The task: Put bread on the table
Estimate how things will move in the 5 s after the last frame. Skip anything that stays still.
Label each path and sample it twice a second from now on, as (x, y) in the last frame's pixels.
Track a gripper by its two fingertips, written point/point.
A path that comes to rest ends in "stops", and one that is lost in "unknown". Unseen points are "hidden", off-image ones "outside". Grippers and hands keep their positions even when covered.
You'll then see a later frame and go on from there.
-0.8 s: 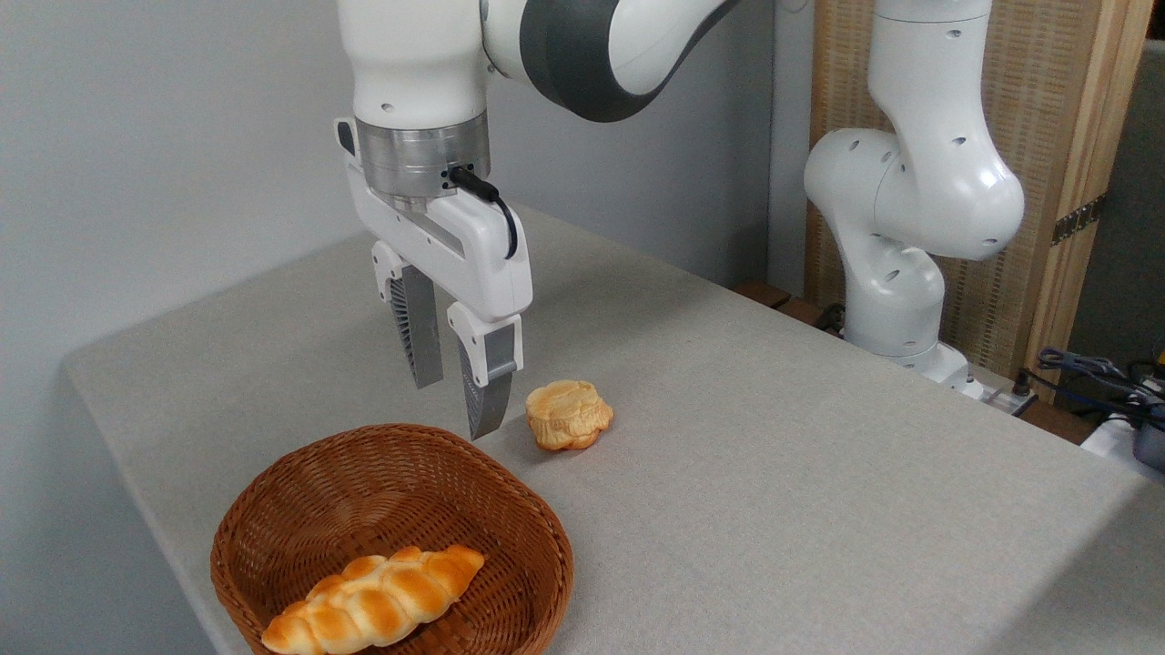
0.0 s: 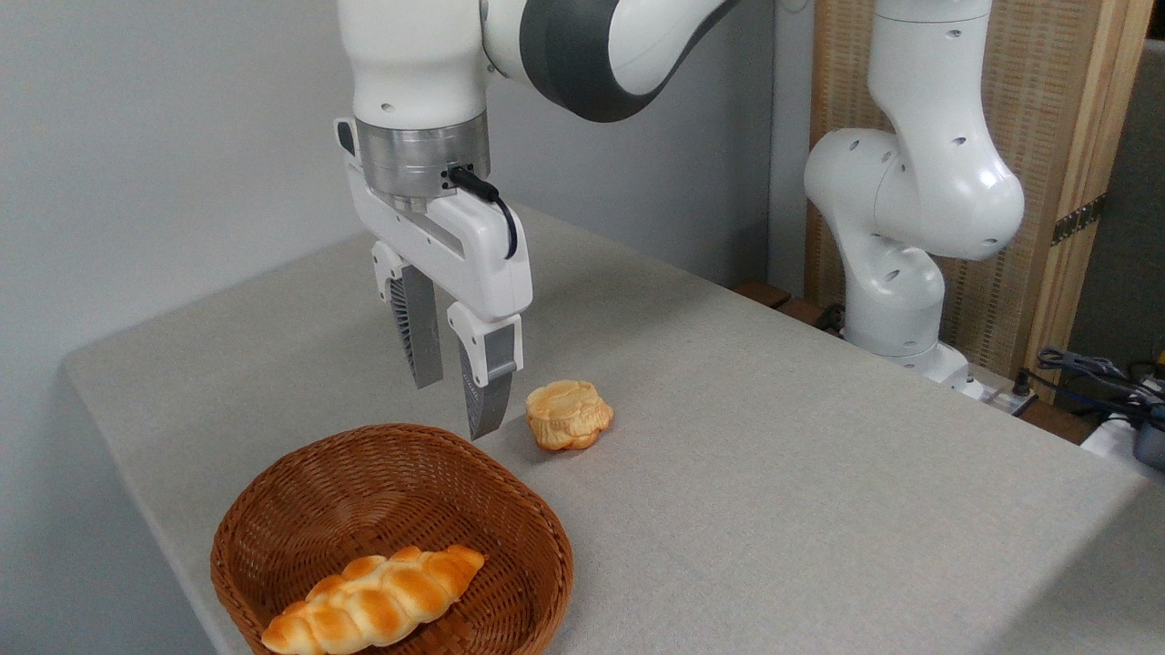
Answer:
long braided bread: (373, 600) (373, 600) (373, 600) (373, 600) (371, 600) (370, 600) (367, 593) (363, 584) (370, 556) (433, 452) (542, 428)
robot gripper: (430, 384)/(484, 435) (421, 390)/(475, 442) (411, 396)/(466, 450) (393, 433)/(448, 490) (369, 502)/(427, 565) (345, 570)/(405, 640) (339, 577)/(389, 642) (336, 568)/(373, 625) (346, 545)/(373, 586) (408, 450)/(438, 486) (514, 415)/(549, 445)

